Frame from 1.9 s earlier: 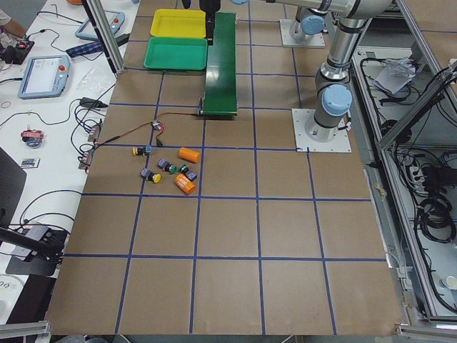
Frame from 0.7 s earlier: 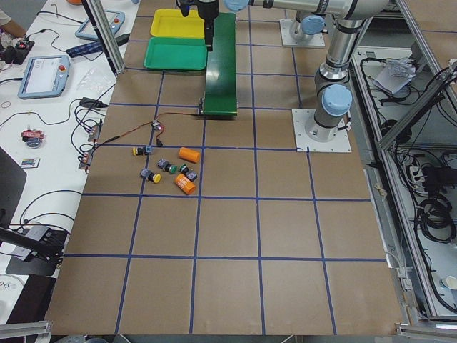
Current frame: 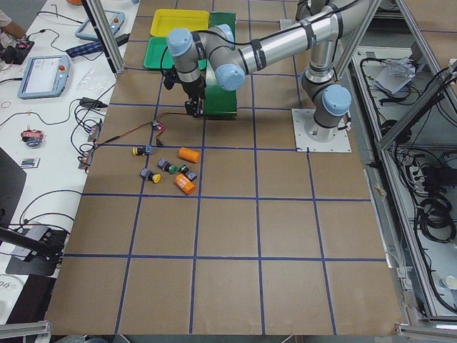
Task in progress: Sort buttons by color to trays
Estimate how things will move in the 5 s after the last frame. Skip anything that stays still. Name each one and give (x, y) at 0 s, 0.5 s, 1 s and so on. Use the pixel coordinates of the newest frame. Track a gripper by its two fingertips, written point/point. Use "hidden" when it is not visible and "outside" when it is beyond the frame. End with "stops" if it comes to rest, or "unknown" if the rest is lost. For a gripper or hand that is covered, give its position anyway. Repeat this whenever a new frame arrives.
orange cylinder: (189, 154) (189, 154) (189, 154) (196, 137) (204, 115) (213, 94) (215, 93) (217, 93) (218, 91) (219, 88) (220, 85)
robot's left gripper: (197, 115)/(204, 99) (190, 146)/(199, 130) (183, 157)/(193, 142) (185, 158)/(192, 148) (194, 130)/(199, 122) (208, 97)/(216, 93) (216, 94)/(225, 91) (210, 91)/(225, 88) (206, 90)/(224, 84) (182, 121)/(197, 110) (166, 147)/(173, 131)

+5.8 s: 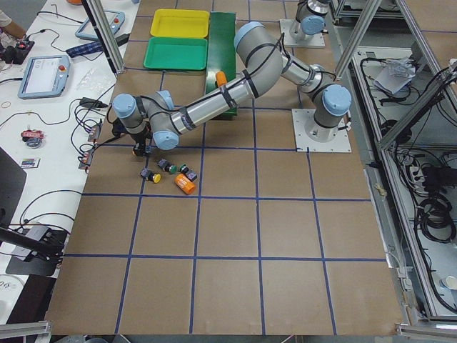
orange cylinder: (221, 80) (222, 78) (222, 75) hidden hidden hidden (222, 64) (222, 63) (222, 60) (222, 57) (222, 55)
yellow push button: (142, 151) (154, 131) (165, 111) (184, 98) (209, 93) (214, 92) (216, 92) (216, 89) (216, 86) (217, 83) (217, 81)
green push button: (167, 166) (167, 166) (167, 166) (167, 166) (167, 166) (167, 166) (167, 166) (167, 166) (167, 166) (170, 162) (175, 155)
robot's left gripper: (145, 154)/(150, 138) (146, 150)/(149, 142) (158, 125)/(161, 118) (198, 100)/(200, 93) (217, 98)/(216, 92) (220, 99)/(220, 91) (215, 93)/(216, 78) (195, 118)/(201, 102) (172, 153)/(182, 137) (160, 165)/(171, 150) (165, 168)/(174, 156)

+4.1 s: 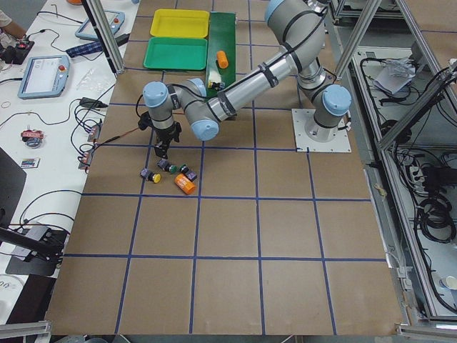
orange cylinder: (222, 59) (222, 57) (222, 54) (222, 52) hidden hidden hidden hidden hidden (222, 37) (222, 35)
yellow push button: (216, 85) (217, 82) (217, 80) (217, 78) hidden hidden hidden hidden hidden (217, 61) (217, 58)
green push button: (167, 166) (171, 160) (176, 154) (183, 143) (198, 120) (214, 97) (218, 92) (218, 90) (218, 87) (219, 84) (219, 80)
robot's left gripper: (166, 157)/(177, 142) (161, 166)/(172, 151) (168, 167)/(174, 157) (182, 145)/(185, 138) (207, 114)/(209, 107) (218, 96)/(219, 89) (218, 99)/(218, 89) (210, 105)/(212, 90) (190, 143)/(199, 126) (180, 182)/(193, 166) (181, 192)/(193, 178)

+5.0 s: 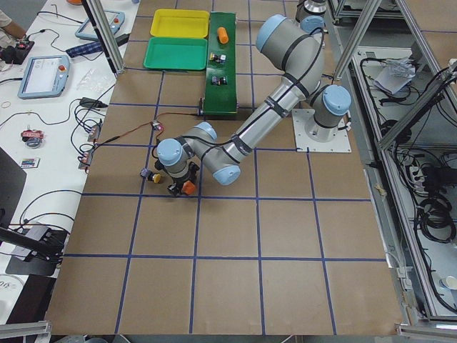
orange cylinder: (222, 35) (222, 33) (223, 31) hidden hidden hidden hidden hidden hidden (223, 16) (223, 13)
yellow push button: (217, 58) (217, 55) (218, 53) hidden hidden hidden hidden hidden hidden (192, 9) (187, 9)
green push button: (219, 80) (219, 77) (219, 75) hidden hidden hidden hidden hidden hidden (220, 56) (220, 53)
orange cylinder with white print: (185, 184) (188, 168) (192, 151) (203, 118) (213, 89) (220, 88) (222, 86) (225, 85) hidden hidden (222, 77)
robot's left gripper: (181, 192)/(193, 178) (186, 188)/(194, 179) (191, 157)/(198, 147) (206, 115)/(208, 105) (217, 94)/(219, 85) (218, 94)/(227, 89) (217, 94)/(227, 91) (209, 90)/(226, 85) (195, 128)/(211, 114) (187, 164)/(198, 147) (185, 181)/(194, 164)
robot's right gripper: outside (223, 1)/outside (223, 8)/outside (222, 24)/(225, 14) (222, 38)/(225, 29) (223, 45)/(226, 35) (224, 48)/(226, 39) (224, 46)/(225, 41) (211, 29)/(212, 24) (193, 14)/(195, 10) (192, 15)/(193, 11)

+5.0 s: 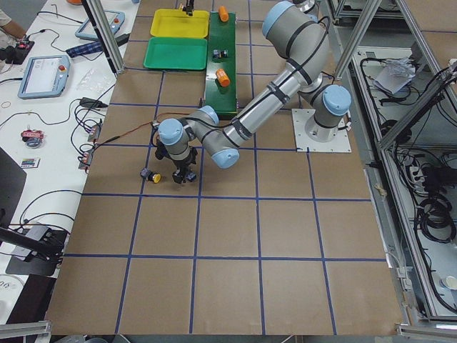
yellow push button: (186, 9) (190, 15) (194, 21) stops
green push button: (220, 54) (220, 51) (220, 49) hidden hidden hidden hidden (214, 39) (200, 39) (186, 40) (184, 42)
orange cylinder with white print: (222, 77) (222, 74) (222, 71) hidden hidden hidden hidden hidden hidden (222, 53) (222, 51)
green push button: (188, 172) (193, 153) (198, 134) (207, 115) (217, 96) (221, 86) (221, 83) (221, 80) (221, 77) (221, 75) (221, 72)
yellow push button: (151, 176) (151, 176) (151, 176) (151, 176) (151, 176) (151, 176) (151, 176) (151, 176) (151, 176) (151, 176) (162, 159)
robot's left gripper: (185, 181)/(194, 164) (192, 179)/(197, 169) (202, 147)/(205, 139) (218, 105)/(218, 98) (227, 88)/(226, 82) (226, 89)/(224, 79) (205, 97)/(205, 81) (164, 132)/(168, 114) (151, 169)/(159, 151) (147, 180)/(158, 164) (146, 182)/(157, 168)
robot's right gripper: (192, 15)/(193, 11) (193, 16)/(195, 8) (200, 9)/outside (213, 20)/(214, 9) (218, 34)/(218, 24) (219, 43)/(219, 33) (220, 44)/(221, 37) (214, 37)/(214, 33) (194, 31)/(194, 27) (185, 41)/(185, 37) (187, 36)/(189, 26)

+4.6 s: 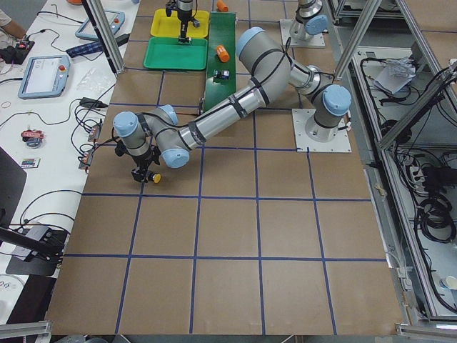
orange cylinder with white print: (222, 53) (222, 50) (223, 48) (223, 46) hidden hidden hidden (223, 36) (223, 34) (223, 32) (223, 30)
green push button: (221, 74) (221, 71) (221, 69) (221, 66) hidden hidden hidden (222, 56) (222, 53) (222, 51) (222, 49)
yellow push button: (151, 176) (163, 157) (175, 138) (189, 119) (204, 103) (219, 86) (220, 88) (221, 88) (221, 85) (221, 83) (221, 80)
robot's left gripper: (147, 180)/(158, 164) (147, 181)/(157, 169) (160, 162)/(165, 155) (197, 119)/(198, 111) (218, 100)/(218, 93) (218, 93)/(218, 86) (214, 92)/(215, 79) (211, 70)/(212, 54) (213, 56)/(215, 42) stops
robot's right gripper: (184, 41)/(185, 37) (188, 33)/(191, 23) (208, 12)/(210, 1) (214, 10)/outside (214, 11)/(216, 1) (214, 12)/(216, 1) (215, 13)/(217, 2) (218, 16)/(220, 5) (218, 23)/(220, 13) (219, 31)/(221, 23) (219, 45)/(221, 36)

